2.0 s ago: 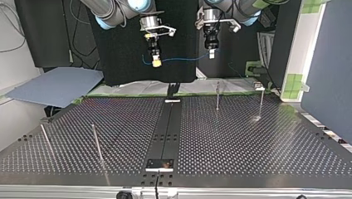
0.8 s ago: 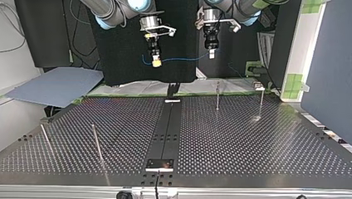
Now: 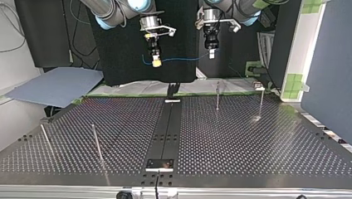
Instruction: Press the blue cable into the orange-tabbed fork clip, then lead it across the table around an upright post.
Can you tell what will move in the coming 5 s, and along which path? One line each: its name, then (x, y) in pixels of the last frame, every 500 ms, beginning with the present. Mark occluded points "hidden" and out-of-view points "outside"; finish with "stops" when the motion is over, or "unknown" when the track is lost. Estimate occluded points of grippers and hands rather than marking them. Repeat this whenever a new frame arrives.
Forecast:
blue cable: (194, 59) (194, 59) (194, 59) (194, 59) (195, 59) (196, 57) (196, 55) (196, 54) (198, 58) (201, 52) (201, 55)
robot's left gripper: (212, 57) (212, 57) (212, 57) (212, 57) (212, 58) (212, 58) (212, 53) (213, 53) (216, 56) (225, 49) (222, 54)
robot's right gripper: (157, 63) (157, 63) (157, 63) (157, 63) (158, 63) (160, 58) (160, 58) (160, 58) (163, 59) (167, 61) (168, 58)

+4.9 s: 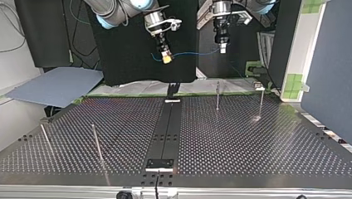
blue cable: (201, 54) (200, 61) (200, 65) (199, 75) (197, 80) stops
robot's left gripper: (223, 52) (222, 64) (226, 69) (234, 75) (235, 79) (231, 82) (229, 83) (227, 84) (229, 84) (229, 85) (228, 87)
robot's right gripper: (168, 59) (165, 60) (164, 68) (161, 78) (160, 79) (161, 78) stops

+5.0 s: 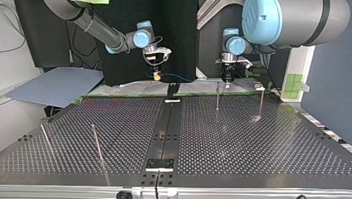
blue cable: (195, 80) (194, 80) (193, 81) (192, 84) (190, 89) stops
robot's left gripper: (228, 87) (227, 89) (228, 94) (232, 97) (233, 98) (234, 95) (231, 92) (230, 89) (224, 78) (221, 73) (220, 77)
robot's right gripper: (159, 76) (155, 76) (155, 81) (149, 87) (143, 91) (142, 89) (144, 91) stops

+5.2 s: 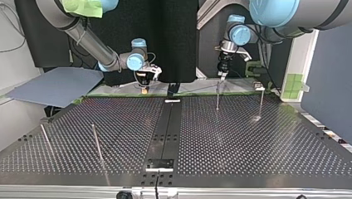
robot's left gripper: (222, 77) (225, 77) (223, 77) (215, 80) (205, 84) (206, 90) (205, 94) (207, 95) (206, 95) (210, 94) (207, 96)

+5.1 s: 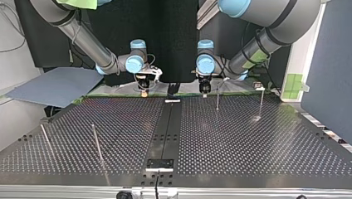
blue cable: (189, 95) (186, 97) (185, 107) (179, 120) (172, 132) (157, 144) (137, 150) (122, 153) (114, 152) (109, 150) (105, 147)
robot's left gripper: (205, 97) (199, 99) (197, 108) (199, 120) (199, 135) (191, 149) (176, 151) (161, 154) (145, 153) (134, 148) (127, 156)
robot's right gripper: (146, 92) (145, 97) (144, 108) (139, 121) (125, 136) (88, 147) (56, 150) (46, 148) (42, 146) (30, 146) (37, 143)

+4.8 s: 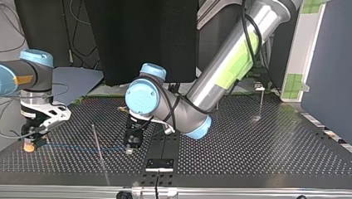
blue cable: (106, 150) (105, 144) (110, 140) (111, 137) (108, 138) (105, 138) (104, 138) (103, 138) (102, 138) stops
robot's left gripper: (129, 153) (127, 145) (132, 137) (132, 138) (132, 137) (131, 137) (136, 138) (139, 139) (140, 134) (139, 126) (139, 125)
robot's right gripper: (35, 144) (39, 141) (54, 132) (76, 116) (82, 108) (82, 102) (84, 94) (80, 85) (75, 85) (80, 86) (83, 83)

